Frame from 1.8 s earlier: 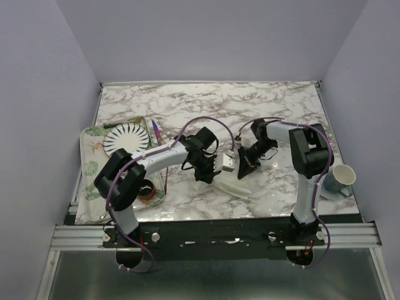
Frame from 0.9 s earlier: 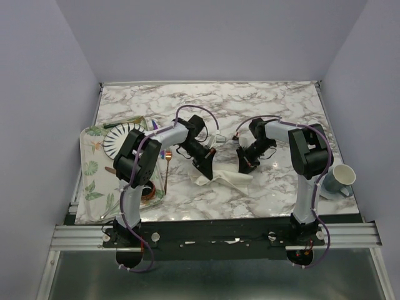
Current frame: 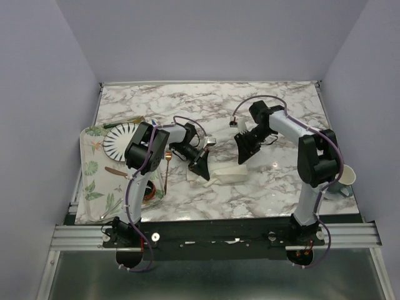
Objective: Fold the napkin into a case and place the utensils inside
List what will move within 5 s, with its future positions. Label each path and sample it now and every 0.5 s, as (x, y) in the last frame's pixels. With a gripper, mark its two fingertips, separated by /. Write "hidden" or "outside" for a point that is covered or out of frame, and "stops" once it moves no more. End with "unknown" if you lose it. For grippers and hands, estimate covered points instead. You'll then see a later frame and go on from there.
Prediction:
robot's left gripper: (210, 179)/(210, 179) (210, 179)/(210, 179) (210, 178)/(210, 178) (210, 178)/(210, 178) (207, 167)/(208, 166) (186, 155)/(189, 160) (195, 163)/(196, 172) (198, 159)/(199, 169) (198, 163)/(199, 168) (197, 171)/(197, 171) (196, 176)/(196, 176)
robot's right gripper: (239, 164)/(241, 162) (238, 158)/(242, 147) (233, 175)/(232, 160) (234, 170)/(234, 167) (235, 172)/(235, 172) (235, 172)/(235, 172) (234, 170)/(234, 170) (233, 166)/(233, 166) (233, 166)/(233, 166) (233, 171)/(233, 171) (234, 178)/(234, 178)

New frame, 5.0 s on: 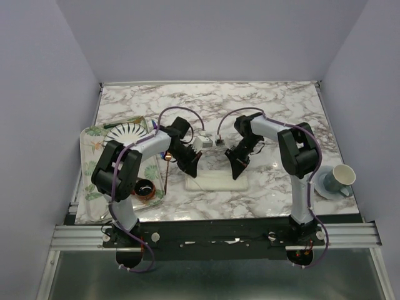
white cloth napkin: (217, 181) (216, 180) (216, 179) (216, 178) (216, 178) (215, 175) stops
robot's left gripper: (196, 176)/(196, 176) (204, 163)/(206, 170) (218, 173)/(218, 181) (219, 175)/(219, 175) (218, 175)/(218, 175) (218, 171)/(218, 171) (218, 168)/(219, 171) (223, 162)/(225, 172) (226, 166)/(227, 174) (228, 170)/(229, 175) (229, 173)/(229, 173)
robot's right gripper: (234, 178)/(234, 178) (233, 178)/(233, 178) (233, 178)/(233, 178) (233, 177)/(233, 177) (232, 169)/(233, 168) stops

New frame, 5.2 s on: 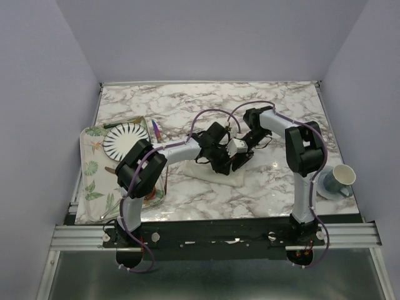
robot's left gripper: (229, 174)/(229, 174) (229, 177)/(229, 177) (228, 178)/(228, 178) (223, 178)/(223, 178) (224, 178)/(224, 178) (223, 182)/(223, 182) (224, 182)/(224, 182) (224, 173)/(224, 173) (225, 168)/(225, 168) stops
robot's right gripper: (233, 170)/(235, 169) (232, 172)/(238, 174) (231, 174)/(238, 176) (232, 171)/(238, 172) (234, 166)/(235, 166) (235, 166)/(235, 166) (238, 168)/(238, 168) (242, 158)/(242, 158) (239, 164)/(239, 164) (236, 165)/(238, 165) (236, 165)/(236, 165)

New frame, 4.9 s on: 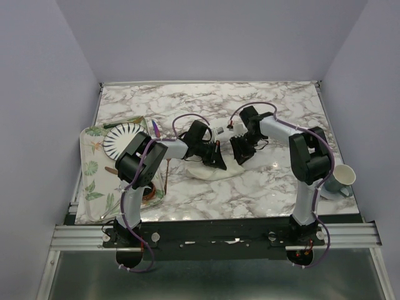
robot's right gripper: (235, 166)/(237, 165) (238, 160)/(238, 160) (237, 157)/(237, 157) (235, 159)/(237, 158) (233, 159)/(236, 158) (236, 156)/(236, 156) (235, 155)/(236, 155) (231, 160)/(235, 157) (233, 159)/(235, 157) (235, 156)/(235, 156) (236, 156)/(236, 156)

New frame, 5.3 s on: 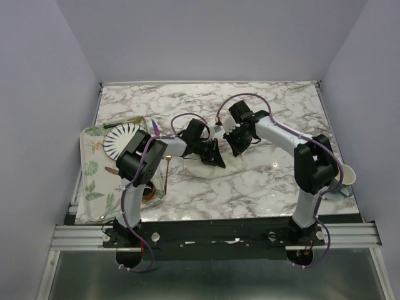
robot's right gripper: (235, 155)/(235, 155) (236, 154)/(236, 154) (236, 154)/(238, 153) (234, 159)/(238, 155) (234, 158)/(238, 154) (237, 152)/(240, 150) (234, 151)/(237, 148) (236, 157)/(238, 155) (236, 146)/(237, 145) (237, 154)/(238, 154) (237, 161)/(237, 161)

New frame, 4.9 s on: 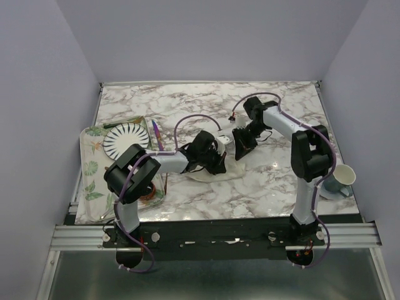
robot's right gripper: (236, 159)/(237, 159) (237, 160)/(238, 160) (235, 167)/(238, 166) (232, 163)/(237, 161) (230, 164)/(235, 162) (228, 158)/(233, 156) (234, 165)/(238, 163) (232, 164)/(237, 161) (236, 164)/(240, 162) (238, 162)/(238, 162) (241, 159)/(241, 159)

